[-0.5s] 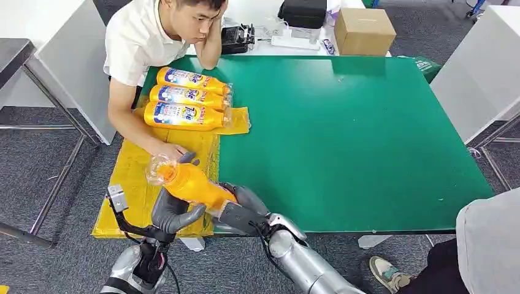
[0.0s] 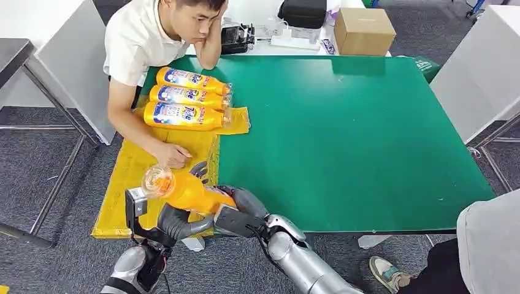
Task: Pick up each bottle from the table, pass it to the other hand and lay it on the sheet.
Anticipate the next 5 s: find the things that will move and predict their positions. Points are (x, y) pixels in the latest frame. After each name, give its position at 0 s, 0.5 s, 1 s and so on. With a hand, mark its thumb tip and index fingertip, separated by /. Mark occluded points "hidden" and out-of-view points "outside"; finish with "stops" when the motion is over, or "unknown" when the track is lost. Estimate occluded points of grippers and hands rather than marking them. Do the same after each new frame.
orange detergent bottle: (191, 193) (190, 192) (189, 190) (187, 188) (187, 185) (194, 179) (203, 172) (181, 148) (159, 123) (169, 135) (179, 147)
left robot hand: (212, 219)/(205, 163) (209, 216)/(202, 167) (205, 213)/(200, 170) (215, 198)/(197, 162) (214, 195)/(196, 159) (220, 192)/(197, 159) (228, 188)/(197, 161) (206, 164)/(166, 140) (183, 141)/(135, 119) (183, 153)/(160, 125) (184, 165)/(186, 130)
right robot hand: (215, 225)/(214, 187) (214, 218)/(216, 180) (213, 212)/(217, 173) (212, 214)/(212, 178) (213, 214)/(213, 177) (214, 214)/(217, 172) (214, 214)/(223, 166) (220, 214)/(227, 167) (226, 214)/(232, 168) (221, 218)/(218, 171) (215, 223)/(205, 175)
human hand (seated man) on the left: (182, 149)/(192, 156) (182, 149)/(191, 156) (181, 149)/(191, 157) (181, 149)/(192, 157) (181, 149)/(191, 157) (174, 147)/(179, 155) (165, 145)/(163, 153) (151, 131)/(148, 140) (136, 118)/(133, 127) (140, 120)/(136, 129) (143, 123)/(139, 132)

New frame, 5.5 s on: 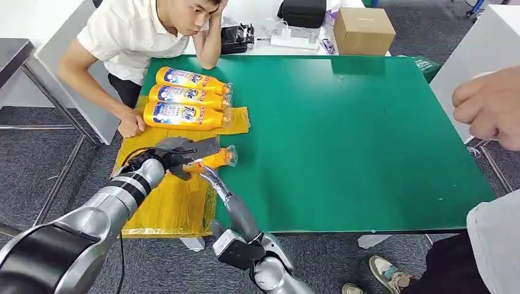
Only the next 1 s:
left robot hand: (189, 177)/(191, 140) (193, 178)/(197, 137) (197, 162)/(189, 119)
human hand (seated man) on the right: (222, 3)/(218, 0) (214, 3)/(211, 0) (208, 4)/(203, 0)

